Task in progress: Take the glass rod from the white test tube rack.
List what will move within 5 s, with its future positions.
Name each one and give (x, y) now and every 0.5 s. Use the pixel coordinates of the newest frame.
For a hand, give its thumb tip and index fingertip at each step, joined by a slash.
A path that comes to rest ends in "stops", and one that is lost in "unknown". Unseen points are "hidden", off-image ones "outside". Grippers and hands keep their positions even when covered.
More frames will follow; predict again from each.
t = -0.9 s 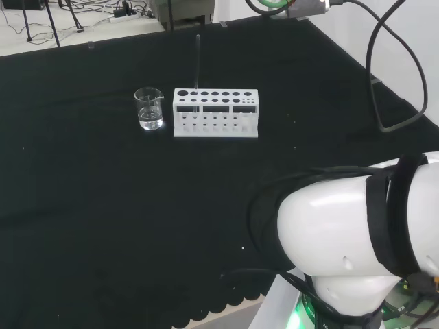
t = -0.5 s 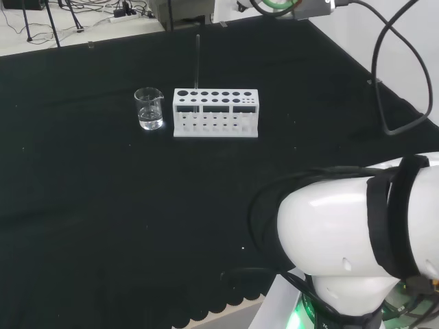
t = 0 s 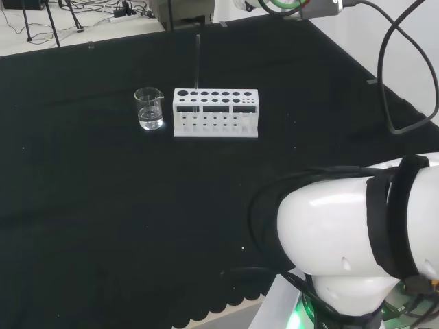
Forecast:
white robot hand: outside outside (208, 7)/(209, 0) (199, 9)/(200, 0) (194, 17)/(193, 0) (191, 37)/(187, 6) (189, 47)/(186, 16) (189, 49)/(188, 26) (192, 49)/(192, 33) (194, 49)/(195, 38) (195, 50)/(196, 41)

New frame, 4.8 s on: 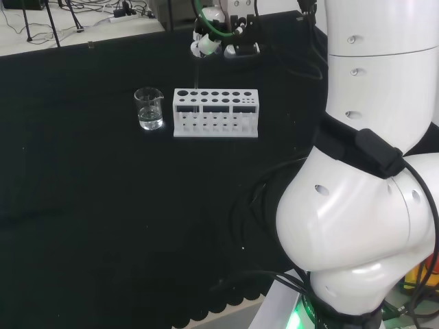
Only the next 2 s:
clear glass rod: (197, 81) (196, 80) (196, 80) (195, 70) (194, 57)
white robot hand: (195, 50)/(197, 41) (194, 50)/(196, 41) (193, 50)/(194, 40) (192, 40)/(193, 30) (191, 26)/(192, 16)

